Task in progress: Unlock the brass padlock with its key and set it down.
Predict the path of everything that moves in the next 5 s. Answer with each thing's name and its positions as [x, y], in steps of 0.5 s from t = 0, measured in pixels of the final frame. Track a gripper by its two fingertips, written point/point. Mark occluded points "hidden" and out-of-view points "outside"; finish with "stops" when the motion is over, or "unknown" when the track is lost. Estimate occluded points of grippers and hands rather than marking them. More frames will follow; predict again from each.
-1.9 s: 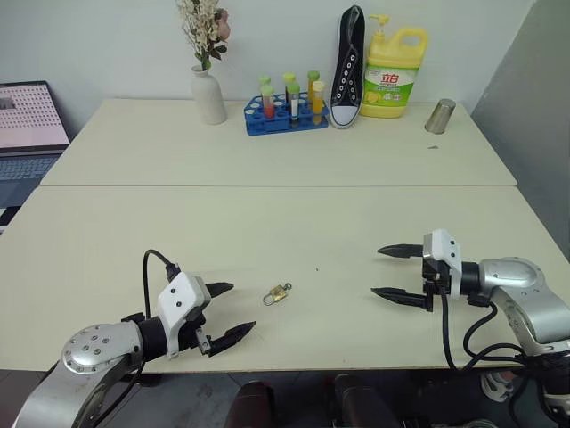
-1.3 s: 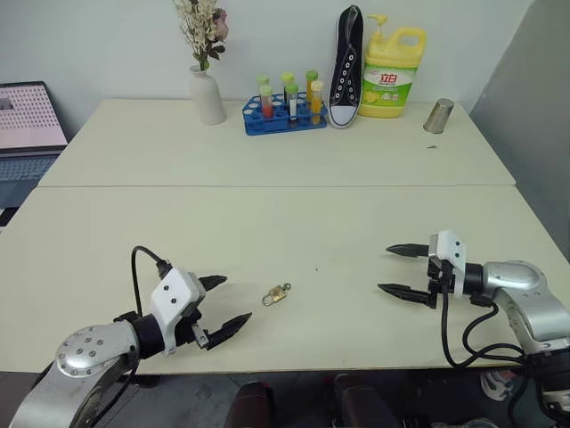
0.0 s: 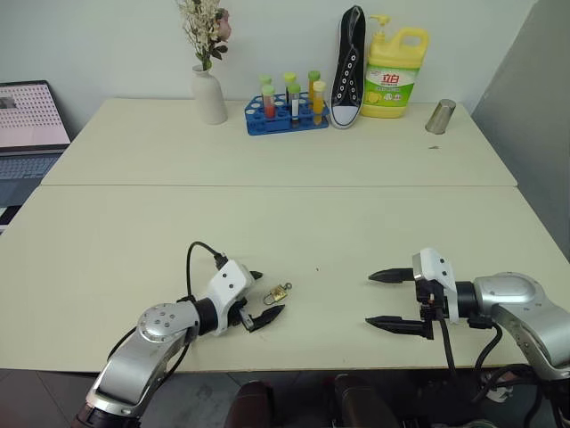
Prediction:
brass padlock: [275, 295] [274, 291] [272, 288] [280, 262] [301, 258] [305, 254] stops
small metal key: [287, 287] [286, 283] [284, 283] [295, 261] [318, 258] [323, 254] stops
left gripper: [264, 274]/[286, 305] [271, 274]/[286, 293] [276, 280]/[284, 291] [289, 254]/[289, 267] [313, 250]/[309, 262] [317, 246]/[312, 259] stops
right gripper: [368, 277]/[364, 319] [369, 280]/[365, 322] [367, 272]/[362, 314] [357, 249]/[349, 289] [338, 240]/[330, 277] [323, 240]/[317, 268] [321, 252]/[320, 255] stops

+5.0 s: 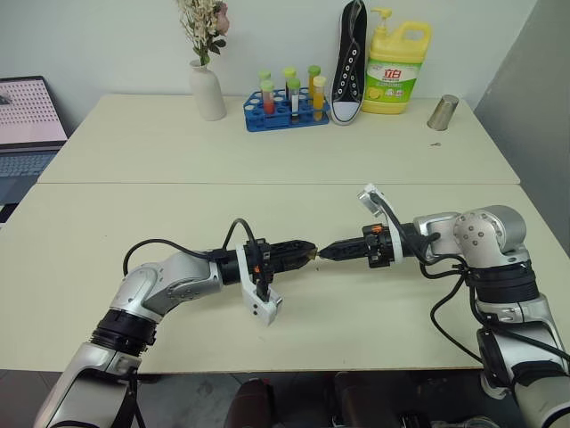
brass padlock: [304, 254] [303, 252] [305, 246] [308, 243] [308, 242] [308, 241] [307, 242] [313, 235] stops
small metal key: [322, 253] [321, 251] [323, 244] [326, 240] [327, 240] [326, 242] [327, 244] [333, 238] stops
left gripper: [316, 246]/[311, 259] [315, 243]/[310, 257] [317, 236]/[313, 251] [319, 232]/[315, 248] [319, 233]/[315, 248] [319, 233]/[315, 251] [313, 232]/[312, 262] [288, 221]/[295, 245] [290, 226]/[290, 229] [308, 231]/[308, 235] [307, 242]/[307, 247]
right gripper: [318, 252]/[318, 255] [317, 250]/[317, 253] [321, 237]/[317, 250] [317, 230]/[311, 250] [312, 232]/[306, 249] [307, 239]/[307, 243] [307, 241]/[306, 246] [316, 234]/[314, 241] stops

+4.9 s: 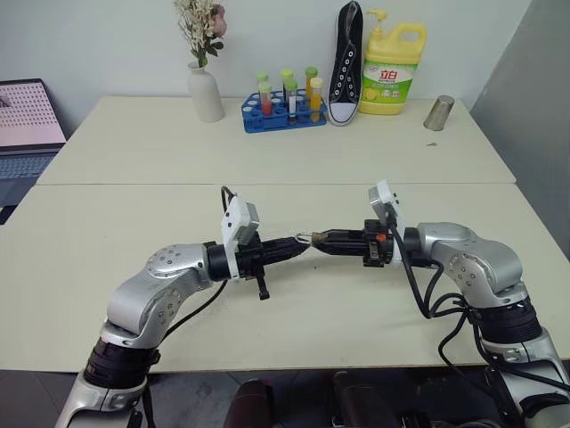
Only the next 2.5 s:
brass padlock: [312, 238] [314, 239] [315, 240] [318, 254] [321, 261] [321, 262]
small metal key: [331, 241] [333, 243] [334, 244] [336, 258] [337, 264] [336, 264]
left gripper: [310, 241]/[310, 244] [294, 246]/[294, 257] [277, 252]/[279, 270] [277, 250]/[281, 288] [283, 253]/[289, 300] [275, 255]/[285, 300]
right gripper: [314, 236]/[312, 244] [316, 239]/[313, 246] [317, 241]/[315, 248] [320, 256]/[317, 262] [330, 258]/[322, 269] [346, 250]/[338, 272]

